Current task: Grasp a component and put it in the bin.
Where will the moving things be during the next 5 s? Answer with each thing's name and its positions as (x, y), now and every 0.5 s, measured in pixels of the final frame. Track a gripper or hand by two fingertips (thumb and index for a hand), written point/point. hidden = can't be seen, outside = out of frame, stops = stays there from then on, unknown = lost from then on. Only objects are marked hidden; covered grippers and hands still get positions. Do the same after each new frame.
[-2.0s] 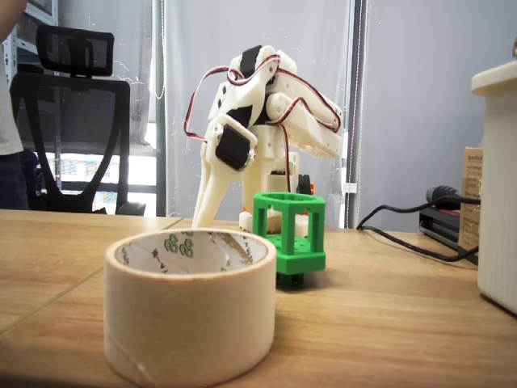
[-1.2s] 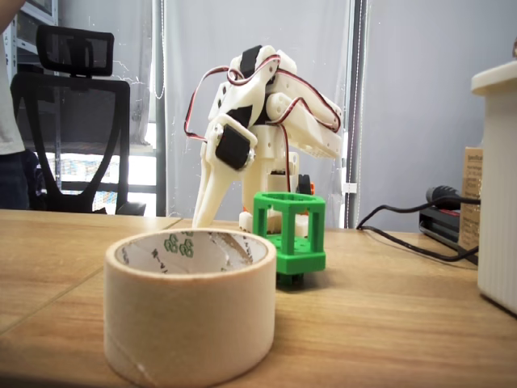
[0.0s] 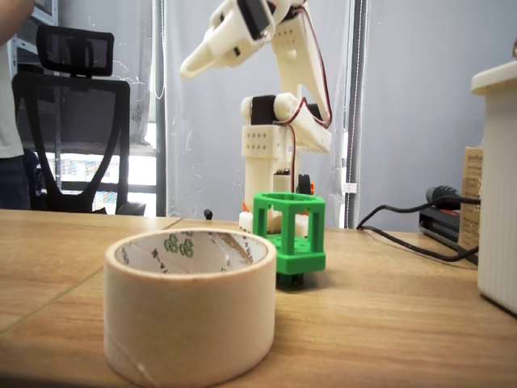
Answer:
green plastic component: (288, 237) (288, 237) (288, 237) (288, 237) (288, 237) (288, 237) (288, 237) (288, 234) (288, 223) (259, 210) (220, 156)
white robot gripper: (182, 73)/(185, 75) (211, 91)/(216, 91) (222, 141)/(244, 142) (230, 172)/(263, 174) (233, 176)/(267, 179) (237, 180)/(270, 184) (239, 183)/(272, 187) (245, 220)/(277, 229) (247, 233)/(273, 238) (241, 206)/(254, 210) (227, 117)/(235, 123)

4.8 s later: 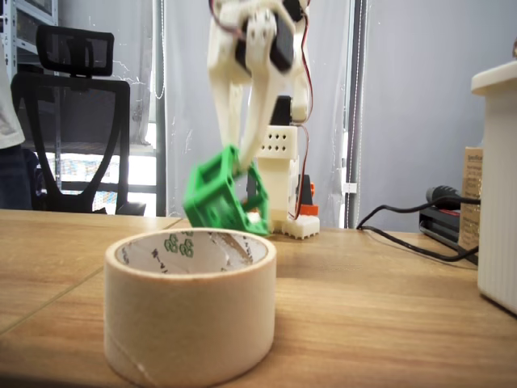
green plastic component: (225, 196) (211, 95) (213, 112) (212, 138) (199, 160) (179, 154) (158, 149) (158, 176) (183, 228) (189, 239) (189, 239)
white robot gripper: (233, 166)/(241, 171) (218, 44)/(226, 52) (213, 58)/(223, 65) (205, 81)/(217, 89) (192, 101)/(204, 110) (174, 95)/(186, 103) (157, 89)/(168, 96) (152, 95)/(167, 94) (153, 116)/(182, 111) (169, 109)/(193, 104) (190, 96)/(203, 91)

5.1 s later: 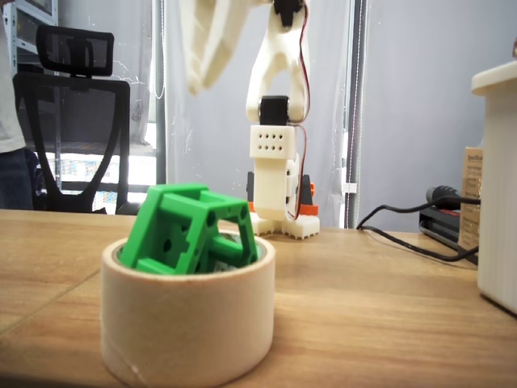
white robot gripper: (194, 93)/(204, 88) (177, 95)/(183, 93) (164, 107)/(168, 108) (171, 159)/(174, 161) (183, 200)/(187, 202) (195, 226)/(200, 229) stops
human hand: outside outside outside outside outside outside outside (0, 136)/(3, 144) (5, 173)/(24, 185) (4, 194)/(25, 211) (0, 191)/(14, 210)

